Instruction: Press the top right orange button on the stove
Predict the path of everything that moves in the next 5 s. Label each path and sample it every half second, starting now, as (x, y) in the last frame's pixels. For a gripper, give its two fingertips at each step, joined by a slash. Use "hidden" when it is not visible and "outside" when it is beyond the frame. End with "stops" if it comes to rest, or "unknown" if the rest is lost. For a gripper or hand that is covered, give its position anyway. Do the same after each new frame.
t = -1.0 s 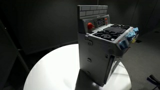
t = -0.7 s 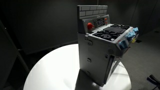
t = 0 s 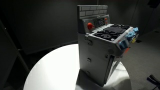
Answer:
black robot gripper: (149, 4)/(153, 7) (124, 7)/(133, 7) (118, 13)/(128, 11) (114, 16)/(125, 14) (113, 17)/(124, 16) (111, 19)/(122, 17) (108, 20)/(119, 19) (107, 20)/(117, 19) (106, 20)/(117, 19) (107, 20)/(118, 19) (114, 19)/(125, 19)

